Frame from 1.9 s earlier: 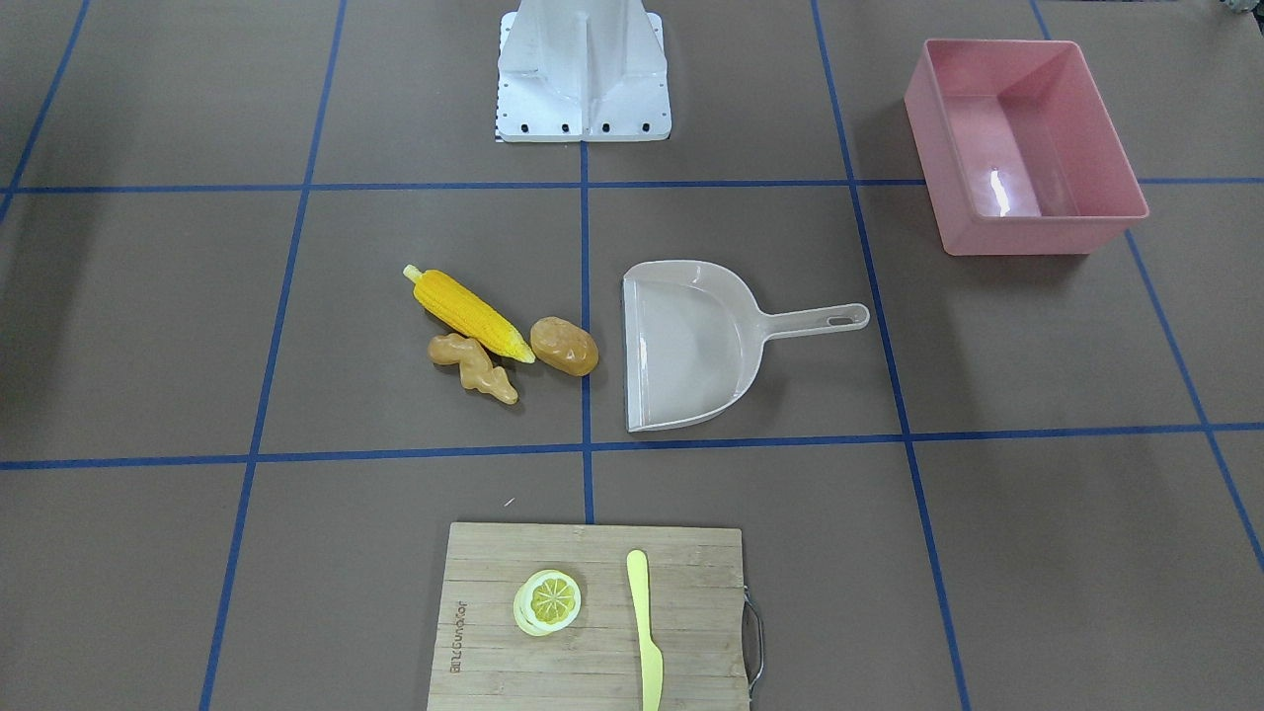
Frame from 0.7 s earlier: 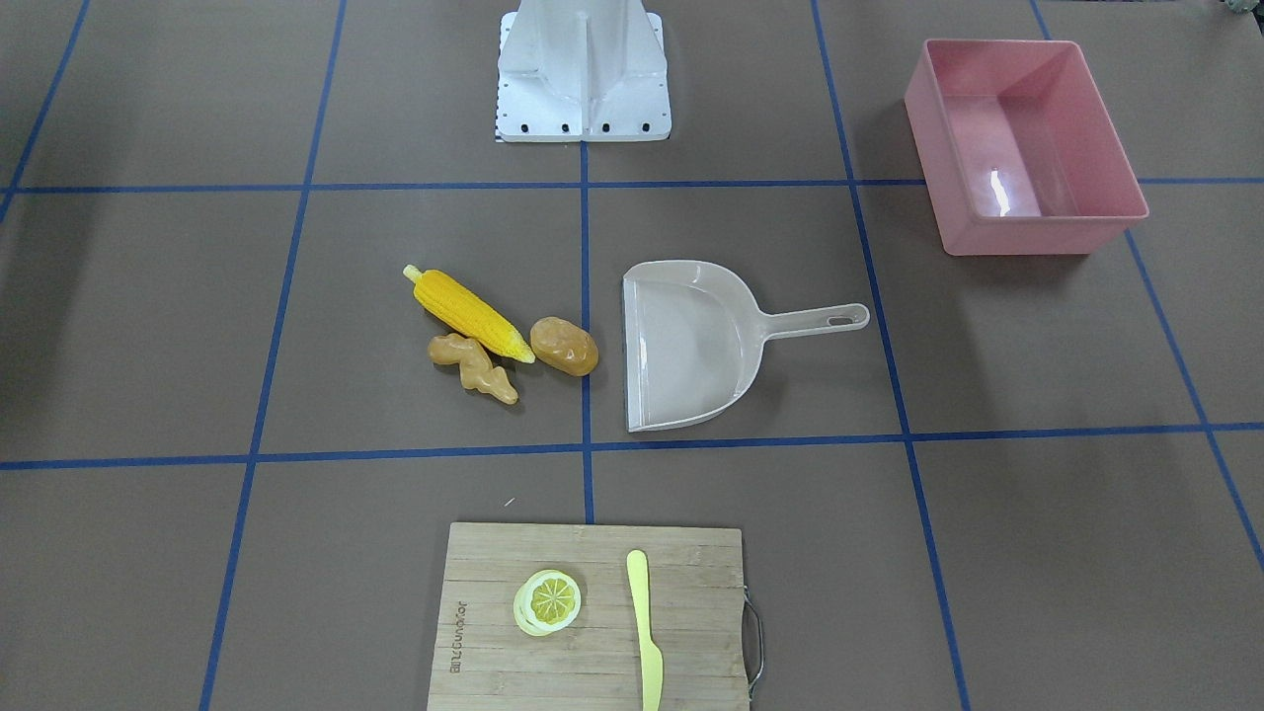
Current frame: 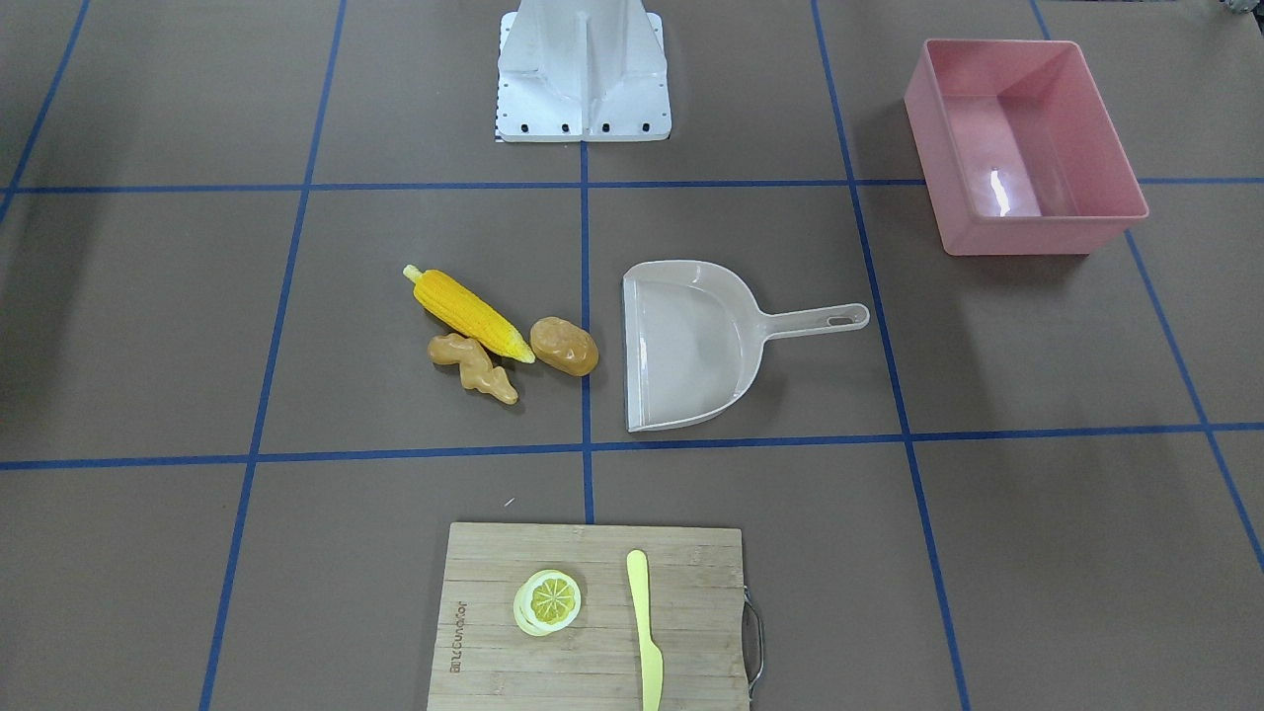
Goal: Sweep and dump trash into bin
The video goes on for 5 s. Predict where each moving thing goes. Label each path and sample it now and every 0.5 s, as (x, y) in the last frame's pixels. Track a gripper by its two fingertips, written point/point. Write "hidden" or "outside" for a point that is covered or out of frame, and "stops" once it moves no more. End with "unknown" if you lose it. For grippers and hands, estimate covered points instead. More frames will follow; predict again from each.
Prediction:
robot's left gripper: outside outside outside outside outside outside outside/(1218, 292) (1111, 358)/(1024, 314) (981, 378)/(913, 324) (906, 369)/(861, 304) (837, 337)/(813, 272)

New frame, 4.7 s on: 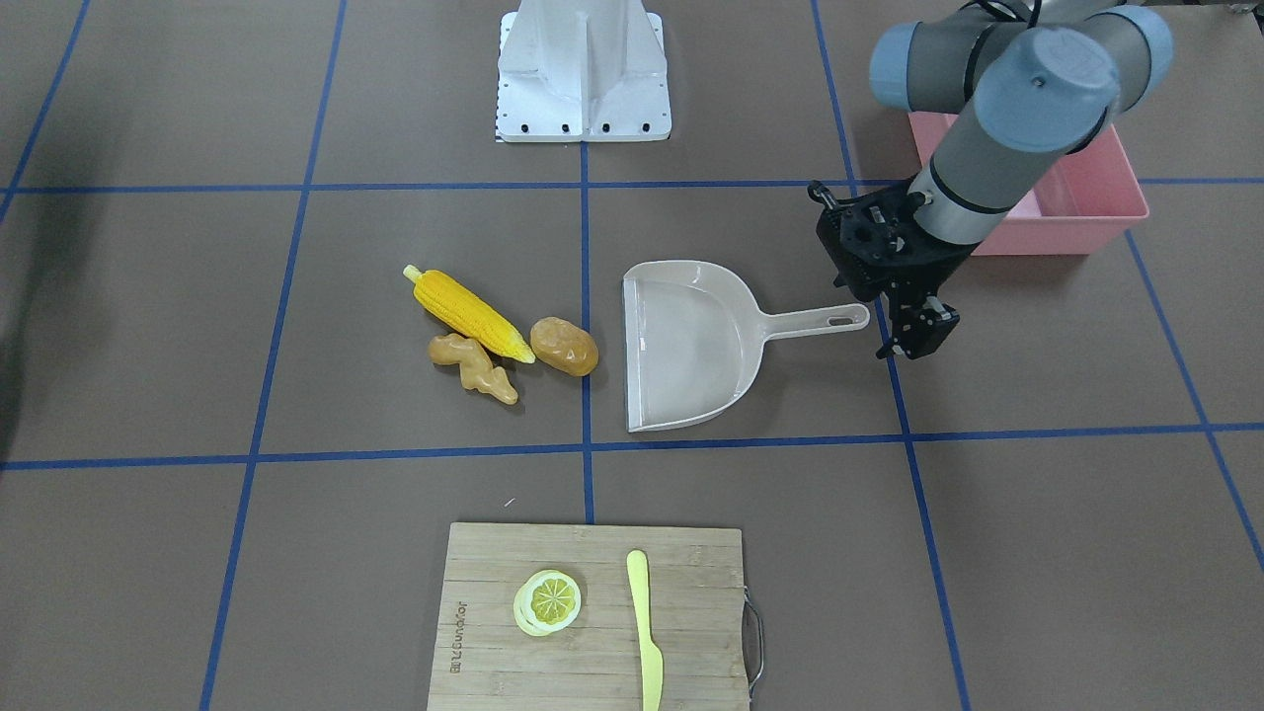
white dustpan: (705, 342) (705, 342) (705, 342) (705, 342) (705, 341) (706, 338) (709, 337) (705, 338) (688, 338) stops
white brush with black bristles: hidden hidden hidden hidden (11, 294) (82, 252) (203, 258) (310, 290) (320, 289) (341, 288) (369, 288)
robot's left gripper: (879, 354)/(840, 288) (827, 336)/(807, 272) (802, 337)/(789, 276) (805, 347)/(793, 288) (809, 356)/(798, 300) (804, 346)/(800, 325) (813, 346)/(808, 326) (807, 333)/(801, 312) (785, 334)/(780, 313) stops
robot's right gripper: outside outside outside outside outside (91, 131)/(77, 142) (237, 167)/(221, 175) (318, 197)/(302, 206) (330, 188)/(315, 196) (351, 197)/(338, 205) (371, 196)/(358, 203)

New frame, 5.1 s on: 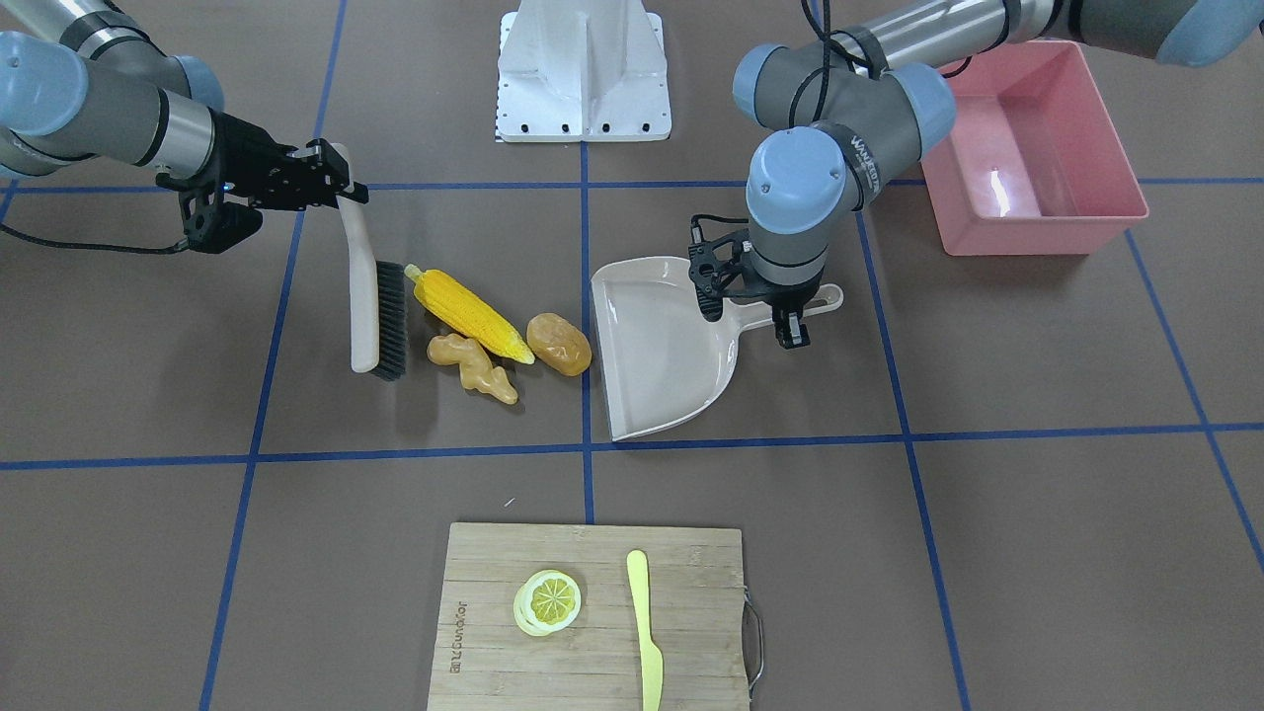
white brush with black bristles: (369, 288) (372, 272) (379, 257) (426, 257) (474, 257) (463, 266) (445, 276) (426, 287) (398, 288) (392, 284) (416, 277)
yellow corn cob: (468, 314) (469, 314) (472, 314) (496, 313) (520, 312) (526, 312) stops
brown potato: (559, 344) (559, 344) (559, 344) (564, 344) (568, 344) (576, 342) (585, 340) stops
robot's right gripper: (371, 196)/(357, 204) (357, 183)/(344, 191) (381, 165)/(368, 171) (426, 160)/(413, 166) (477, 163)/(463, 169) (532, 165)/(517, 171) (527, 170)/(511, 175) (453, 188)/(437, 192) (409, 198)/(394, 202) (404, 191)/(390, 196) (426, 192)/(411, 197)

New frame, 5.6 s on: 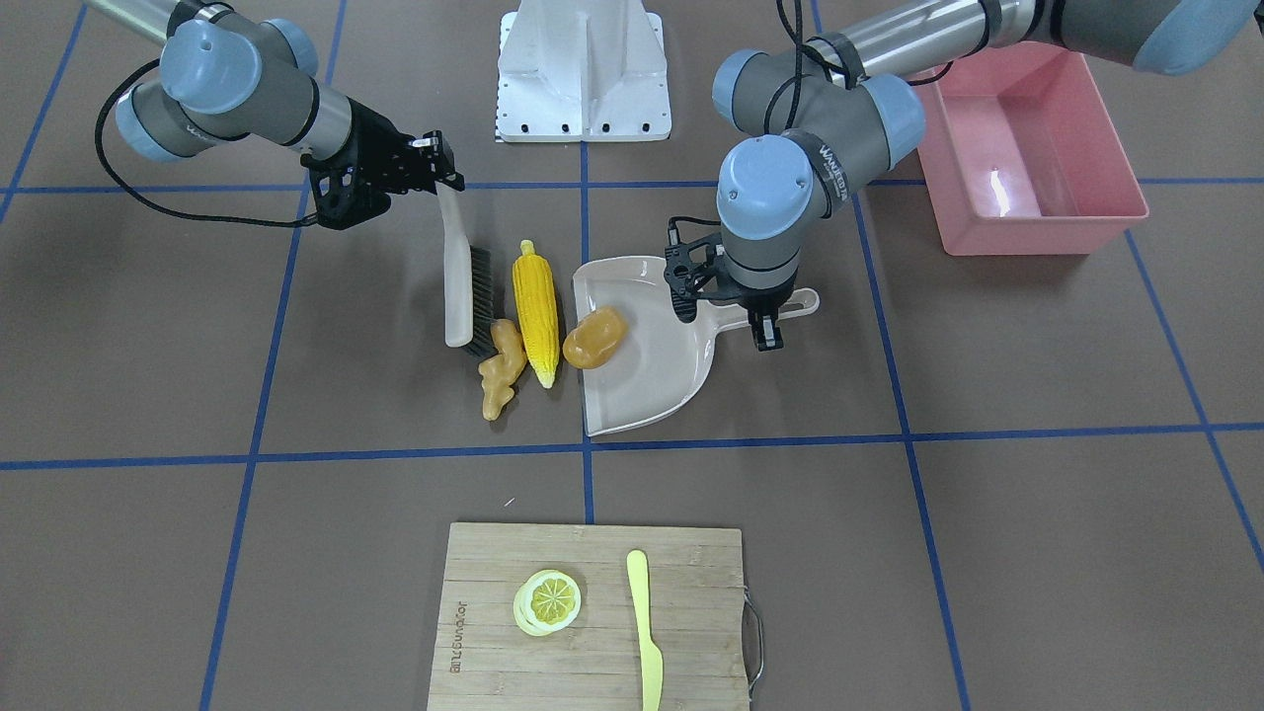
white brush with black bristles: (462, 273) (492, 268) (521, 264) (542, 262) (524, 265) (435, 252) (445, 245) (484, 239) (519, 237) (546, 243) (572, 249)
yellow corn cob: (535, 312) (552, 311) (570, 311) (582, 310) (577, 311) (556, 320) (553, 324) (555, 328) (561, 331) (577, 336) (606, 343)
brown potato: (594, 338) (607, 339) (620, 341) (634, 341) (648, 340) (651, 338) (652, 338) (653, 338) (654, 338) (656, 339) (669, 342)
ginger root: (502, 367) (521, 370) (540, 373) (555, 376) (552, 378) (542, 385) stops
robot's right gripper: (466, 183)/(451, 189) (492, 176)/(478, 182) (536, 170)/(521, 176) (560, 167)/(544, 172) (506, 166)/(489, 171) (438, 155)/(422, 158) (453, 138)/(437, 141) (498, 138)/(482, 140) (534, 145)/(518, 148) (563, 148)/(546, 151) (589, 161)/(571, 165)

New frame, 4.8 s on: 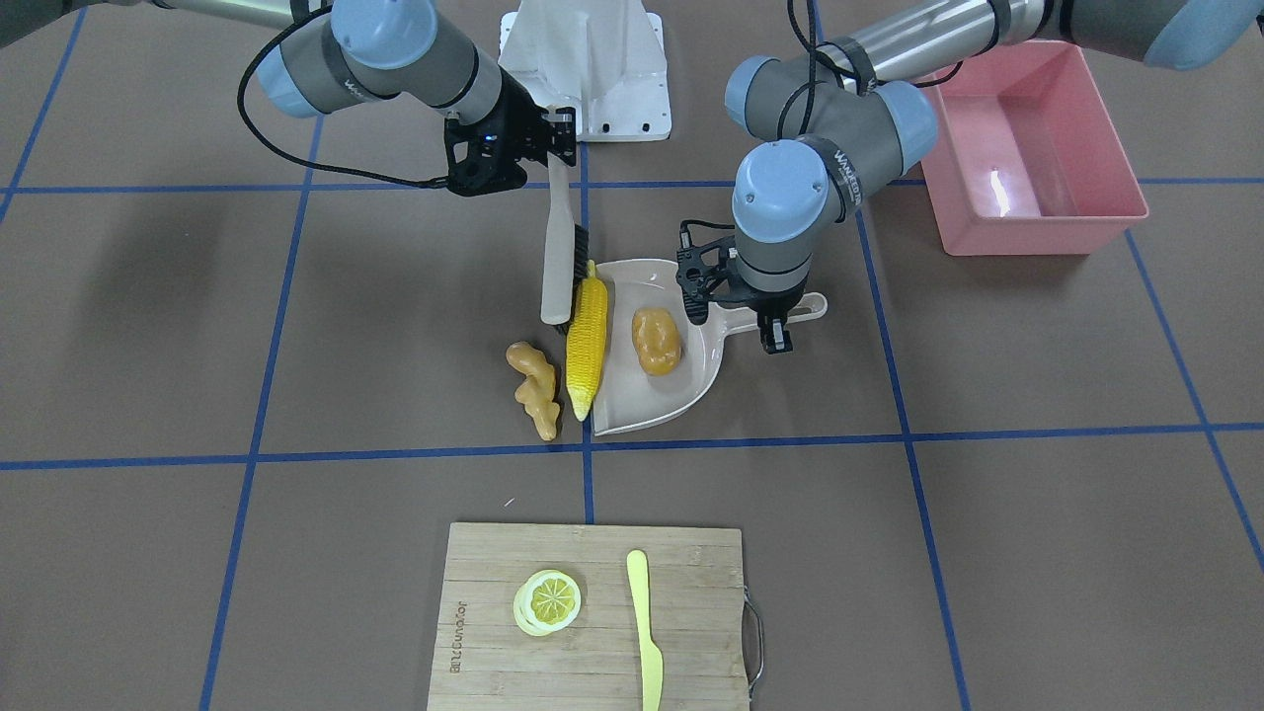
white brush with black bristles: (563, 247) (588, 252) (546, 279) (497, 307) (469, 330) (470, 346) (479, 353) (499, 350) (524, 340) (549, 331) (566, 321)
yellow corn cob: (587, 340) (639, 349) (644, 350) (644, 350) (645, 350) (647, 351) stops
brown potato: (658, 340) (688, 347) (691, 348) stops
ginger root: (535, 389) (535, 389) (535, 389) (535, 389) (535, 389) (535, 389) (540, 388) (551, 386) (570, 380) (589, 374) (600, 371)
robot's right gripper: (576, 156)/(559, 159) (603, 162)/(585, 165) (610, 161)/(592, 165) (531, 196)/(513, 199) (463, 240)/(445, 247) (446, 262)/(430, 272) (455, 268)/(439, 278) (479, 263)/(463, 273) (508, 253)/(492, 262) (528, 243)/(512, 253) (547, 233)/(531, 242)

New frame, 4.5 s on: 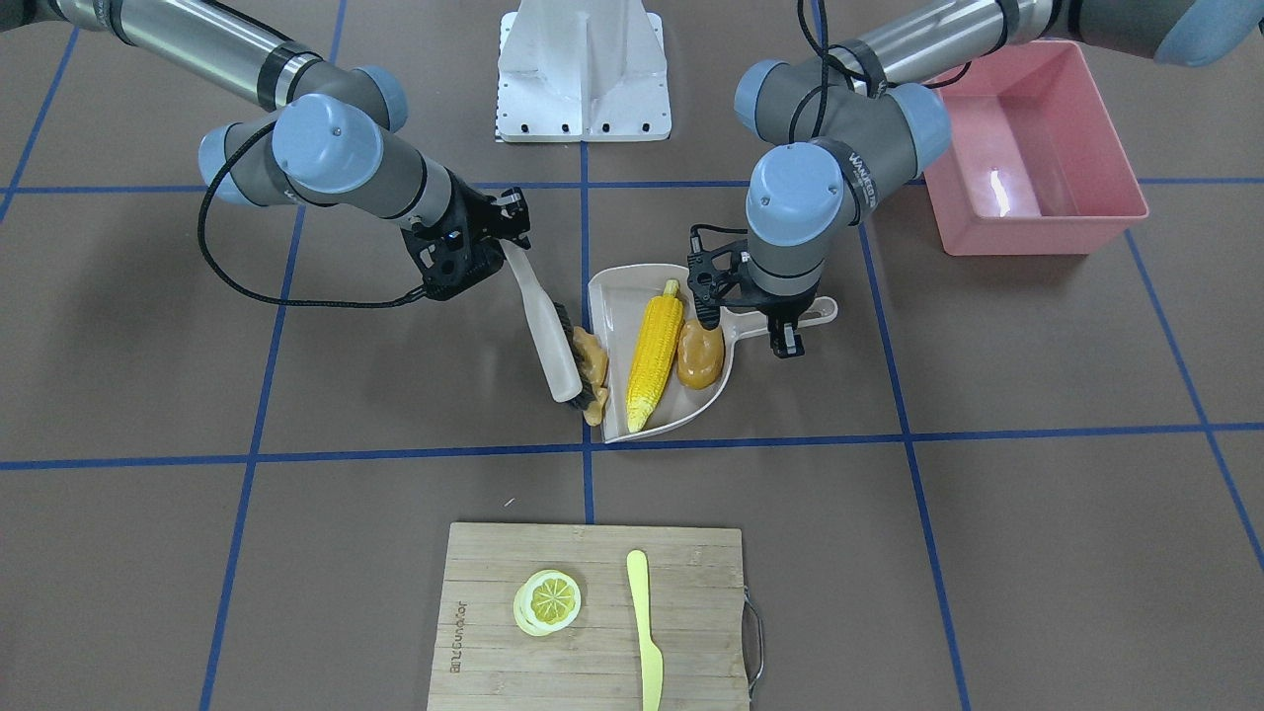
white dustpan: (675, 348) (675, 348) (675, 348) (674, 350) (672, 354) (670, 358) (671, 365) (685, 398) (746, 424) (843, 443) (926, 453)
white brush with black bristles: (551, 330) (567, 320) (583, 310) (528, 330) (455, 357) (376, 386) (194, 451) (81, 424) (27, 380) (14, 326) (21, 310)
yellow corn cob: (654, 355) (654, 355) (654, 355) (652, 358) (650, 362) (648, 366) (652, 375) (673, 408) (742, 433) (846, 450) (934, 459)
brown potato: (699, 354) (699, 354) (699, 354) (698, 358) (697, 363) (695, 368) (699, 377) (722, 402) (786, 417) (879, 426) (956, 428)
ginger root: (591, 373) (600, 371) (610, 368) (610, 368) (607, 369) (604, 370) (604, 379) (625, 417) (694, 447) (798, 470) (891, 487)
robot's left gripper: (777, 346)/(773, 326) (776, 347)/(772, 326) (776, 347)/(773, 326) (776, 349)/(772, 329) (773, 358)/(770, 338) (771, 368)/(768, 347) (776, 383)/(771, 363) (801, 398)/(790, 377) (836, 404)/(819, 385) (921, 394)/(898, 376) (981, 384)/(956, 367)
robot's right gripper: (529, 242)/(513, 252) (549, 232)/(533, 241) (573, 221)/(556, 230) (589, 204)/(571, 212) (575, 197)/(556, 205) (421, 268)/(401, 272) (184, 346)/(161, 344) (82, 312)/(59, 311) (37, 244)/(15, 244) (32, 218)/(12, 219) (43, 208)/(23, 209)

